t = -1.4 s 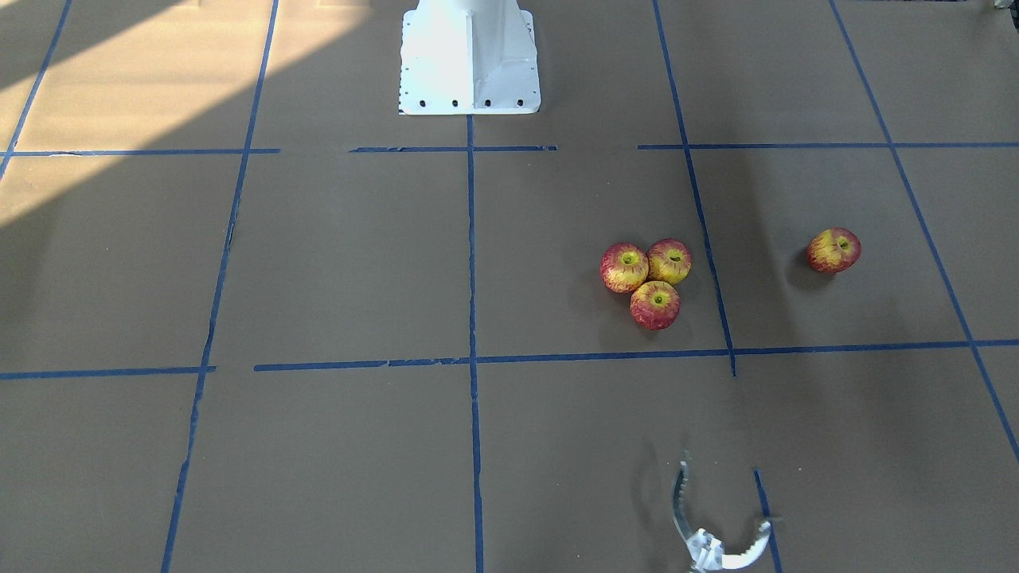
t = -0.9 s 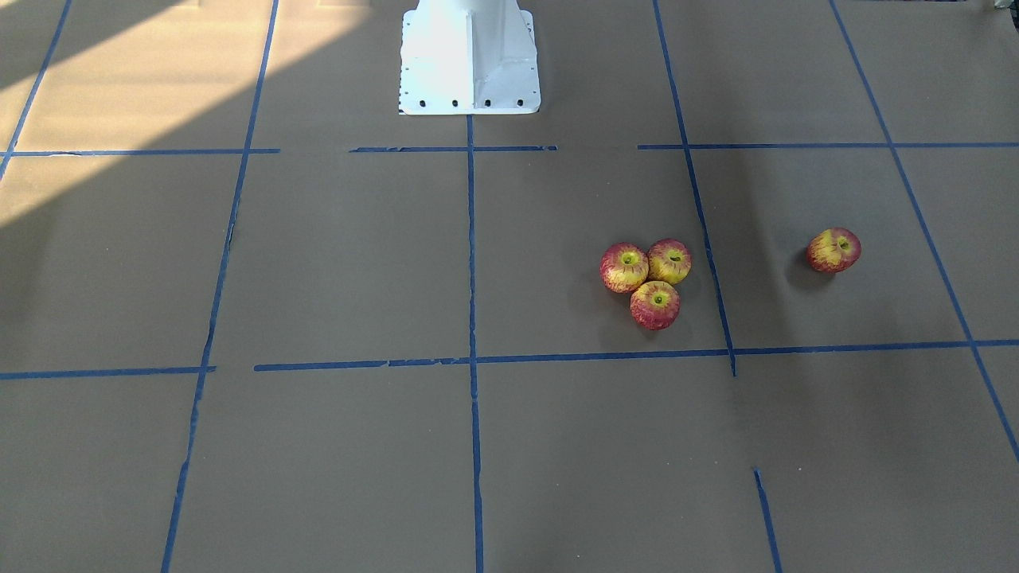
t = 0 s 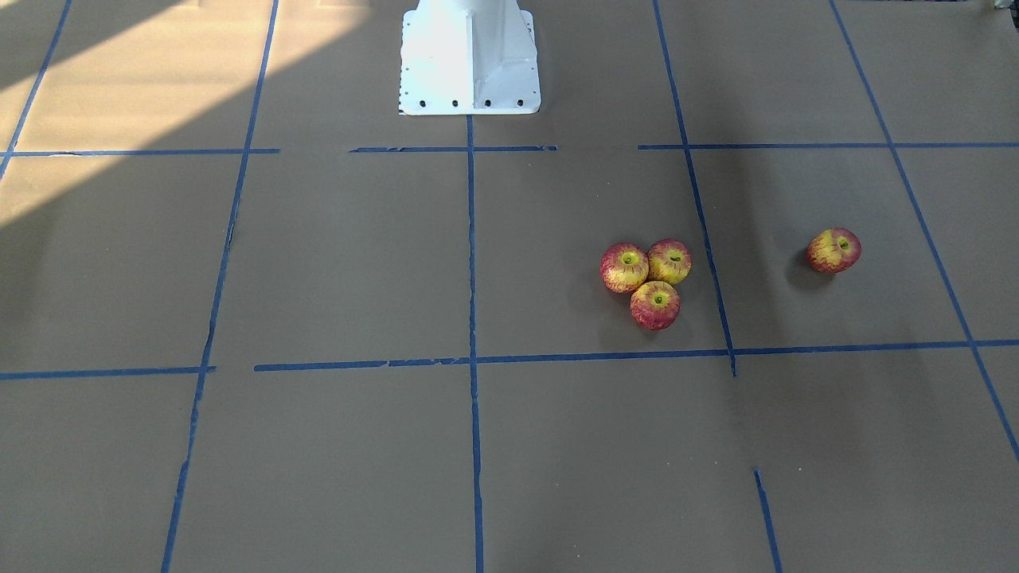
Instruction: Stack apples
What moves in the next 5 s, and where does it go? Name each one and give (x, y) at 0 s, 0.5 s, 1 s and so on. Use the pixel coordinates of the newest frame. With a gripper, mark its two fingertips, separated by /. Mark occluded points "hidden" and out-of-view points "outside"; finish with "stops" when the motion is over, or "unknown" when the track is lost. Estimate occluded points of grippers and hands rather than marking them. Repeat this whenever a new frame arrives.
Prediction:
red-yellow apple: (833, 250) (833, 250) (833, 250) (833, 250) (833, 250) (821, 250) (793, 250) (765, 250) (725, 251) (676, 254) (665, 256)
robot's left gripper: outside (949, 221)/(903, 222) (890, 235)/(843, 237) (867, 244)/(820, 246) (864, 251)/(817, 254) (856, 253)/(809, 257) (846, 255)/(808, 259) (804, 248)/(767, 253) (712, 252)/(673, 259) (687, 258)/(648, 265) (680, 262)/(641, 269)

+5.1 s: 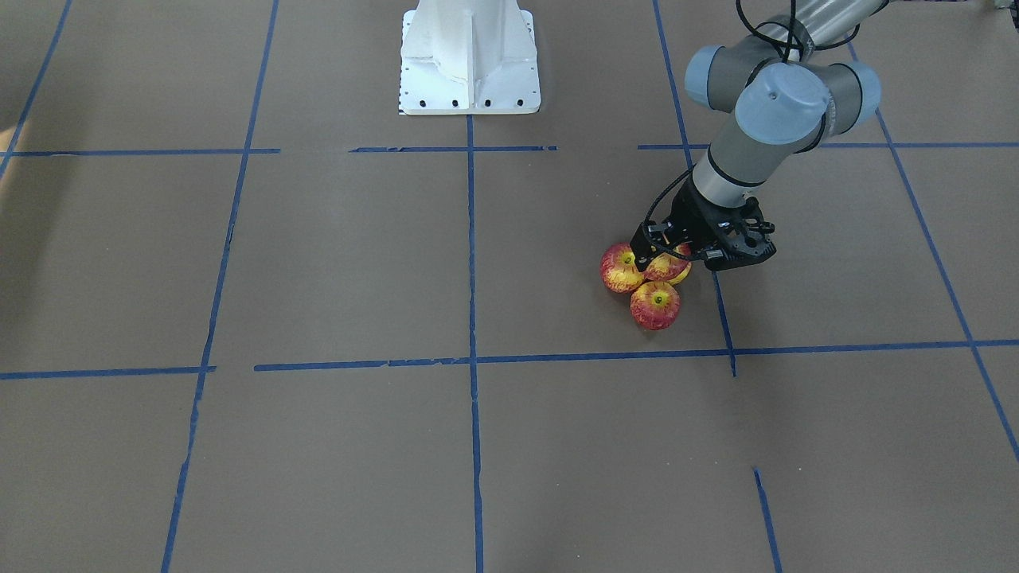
robot's left gripper: (679, 262)/(640, 269) (676, 261)/(637, 268) (673, 263)/(632, 270) (680, 257)/(630, 265) (722, 253)/(668, 260) (837, 246)/(775, 251) (1013, 226)/(944, 221) outside outside outside outside

